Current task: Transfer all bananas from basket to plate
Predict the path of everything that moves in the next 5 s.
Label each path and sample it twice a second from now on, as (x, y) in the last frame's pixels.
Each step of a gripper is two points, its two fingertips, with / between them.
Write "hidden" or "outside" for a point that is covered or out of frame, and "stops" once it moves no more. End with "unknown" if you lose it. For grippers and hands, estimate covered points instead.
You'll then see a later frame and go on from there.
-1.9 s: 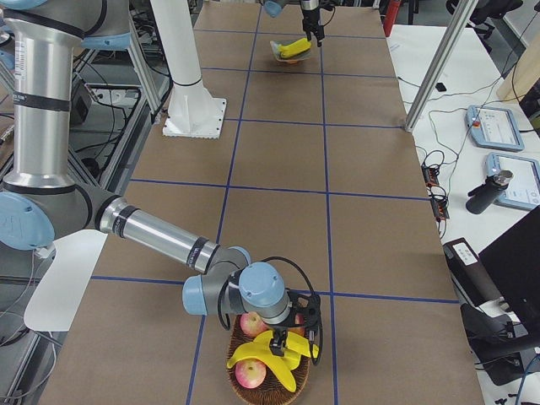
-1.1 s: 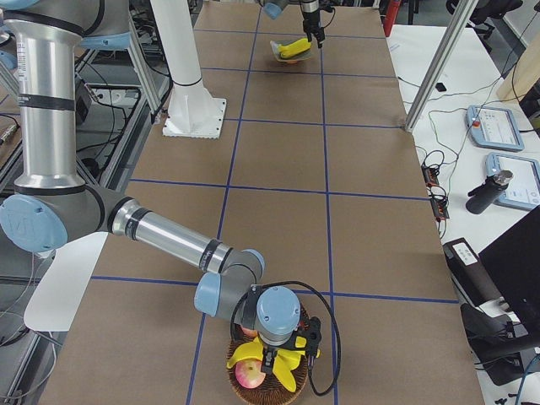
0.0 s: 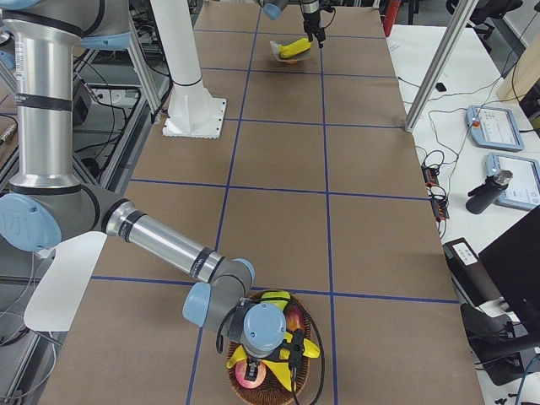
long curved yellow banana: (266, 359) (268, 354) (271, 350) (289, 318) (321, 259) (354, 199) (349, 146) (332, 117) (316, 99) (307, 88) (304, 81)
robot's left gripper: (310, 41)/(320, 47) (311, 41)/(320, 47) (310, 40)/(320, 46) (311, 40)/(320, 46) (315, 43)/(323, 48) (324, 50)/(333, 53) (332, 56)/(341, 55) (331, 57)/(339, 56) (326, 64)/(332, 62) (319, 70)/(323, 66) (311, 73)/(314, 65)
robot's right gripper: (258, 334)/(252, 366) (255, 336)/(249, 364) (255, 338)/(252, 354) (267, 311)/(265, 327) (295, 264)/(294, 279) (334, 196)/(334, 208) (334, 136)/(336, 146) (314, 109)/(317, 118) (301, 97)/(305, 105) (291, 85)/(295, 93) (287, 78)/(291, 86)

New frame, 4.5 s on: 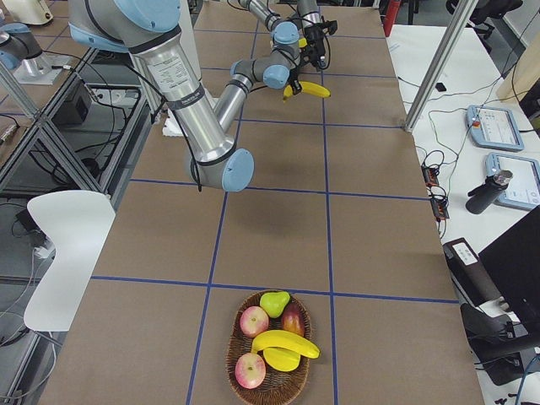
long curved yellow banana: (307, 89) (304, 82) (302, 78) (300, 76) (300, 75) (300, 74) (301, 67) (302, 59) (303, 51) (304, 44) (303, 38)
robot's left gripper: (319, 70)/(323, 66) (312, 72)/(315, 65) (304, 76)/(307, 68) (302, 78)/(305, 70) (300, 79)/(303, 71) (301, 79)/(302, 74) (301, 77)/(303, 73) (304, 64)/(306, 61) (303, 56)/(306, 53) (304, 44)/(308, 42) (301, 40)/(306, 38)
robot's right gripper: (291, 86)/(295, 94) (288, 79)/(291, 86) (284, 74)/(288, 82) (283, 72)/(287, 80) (283, 72)/(287, 80) (281, 70)/(287, 80) (282, 69)/(291, 86) (292, 84)/(298, 103) (295, 94)/(300, 113) stops

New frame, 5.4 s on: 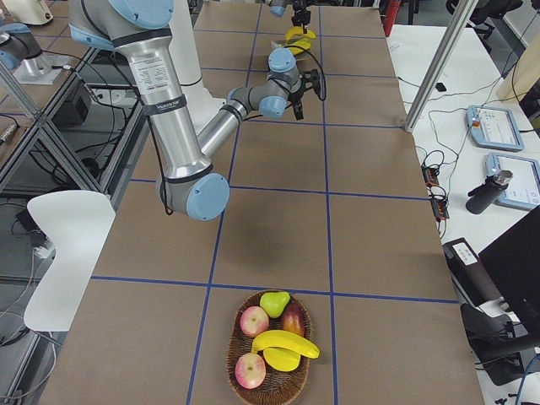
long curved yellow banana: (300, 33) (298, 37) (295, 40) stops
robot's left gripper: (300, 35)/(304, 33) (298, 35)/(304, 33) (297, 34)/(306, 31) (304, 32)/(313, 28) (313, 27)/(319, 23) (320, 21)/(323, 21) (327, 14)/(328, 19) (329, 7)/(329, 13) stops
robot's right gripper: (297, 97)/(301, 117) (297, 98)/(301, 117) (298, 97)/(301, 117) (306, 103)/(308, 123) (328, 132)/(329, 153) (339, 185)/(340, 208) (328, 241)/(329, 268) (309, 291)/(308, 321) (292, 315)/(289, 346) (284, 321)/(281, 351) (282, 325)/(279, 352)

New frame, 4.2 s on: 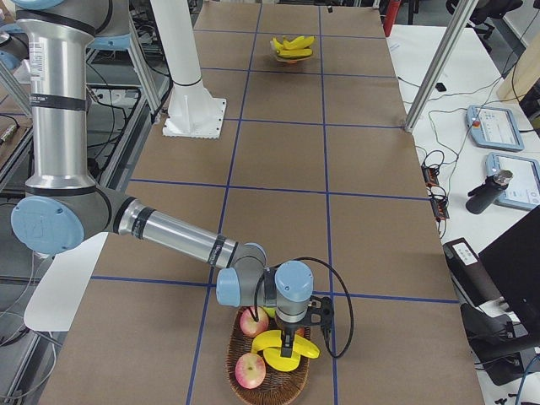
yellow banana: (286, 342) (285, 342) (285, 343) (290, 340) (301, 332) (312, 324) (337, 283) (349, 229) (347, 175) (332, 131) (318, 97)
robot's left gripper: (330, 5)/(329, 11) (329, 5)/(329, 11) (328, 5)/(329, 10) (328, 4)/(328, 9) (327, 4)/(328, 9) (327, 4)/(328, 9) (327, 7)/(328, 10) (332, 11)/(333, 13) (330, 25)/(330, 27) (322, 42)/(321, 42) (312, 53)/(308, 49)
robot's right gripper: (288, 317)/(285, 349) (283, 323)/(280, 352) (282, 326)/(278, 352) (281, 329)/(279, 346) (289, 321)/(288, 337) (302, 315)/(303, 331) (333, 277)/(334, 293) (348, 216)/(347, 229) (340, 161)/(339, 173) (326, 116)/(325, 127) (313, 91)/(311, 101)

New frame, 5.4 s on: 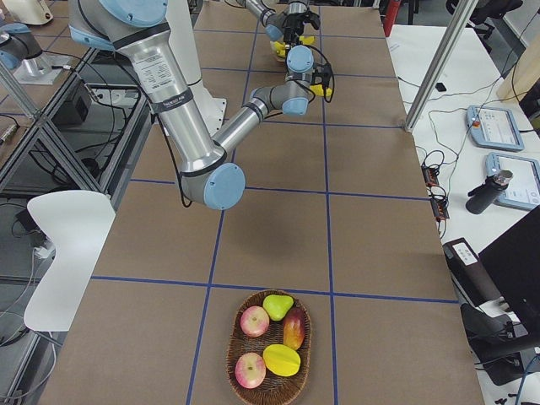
yellow banana: (310, 89) (304, 82) (298, 77) (294, 74) (292, 72) (291, 71) (290, 70) (289, 69) (297, 57) (308, 42) (304, 40)
robot's left gripper: (297, 62)/(290, 56) (287, 69)/(279, 59) (286, 70)/(278, 60) (287, 71)/(278, 61) (286, 72)/(277, 63) (283, 73)/(276, 64) (281, 73)/(277, 68) (282, 71)/(279, 67) (286, 64)/(284, 60) (300, 47)/(300, 46) (303, 38)/(303, 39)
robot's right gripper: (305, 83)/(303, 94) (299, 74)/(297, 85) (294, 68)/(292, 79) (292, 66)/(290, 77) (291, 64)/(289, 75) (291, 63)/(289, 74) (288, 62)/(287, 73) (290, 55)/(287, 77) (302, 70)/(298, 93) (312, 88)/(307, 111) (317, 96)/(311, 118)

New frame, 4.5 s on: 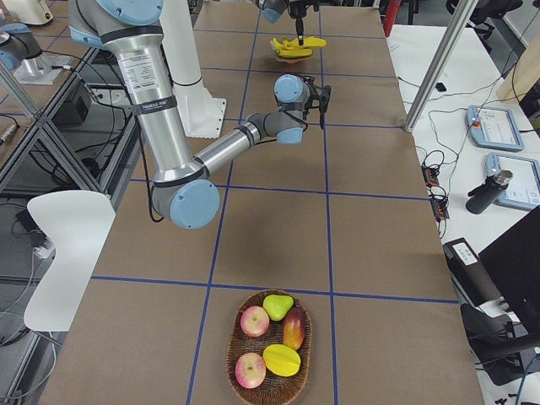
yellow banana: (308, 42) (305, 40) (301, 38) (298, 37) (296, 40) (294, 44) stops
robot's left gripper: (299, 48)/(299, 47) (303, 39)/(303, 39) (298, 36)/(297, 38) (291, 37)/(290, 41) (289, 41)/(288, 45) (288, 42)/(288, 47) (290, 37)/(288, 47) (300, 26)/(297, 36) (309, 13)/(306, 21) (313, 6)/(310, 15) (317, 4)/(315, 11)
robot's right gripper: (311, 87)/(307, 110) (316, 95)/(311, 117) (319, 102)/(313, 124) (319, 105)/(313, 127) (319, 107)/(313, 129) (319, 107)/(313, 129) (319, 107)/(313, 129) (322, 115)/(316, 137) (328, 156)/(325, 180) (326, 196)/(326, 222) (328, 220)/(332, 247)

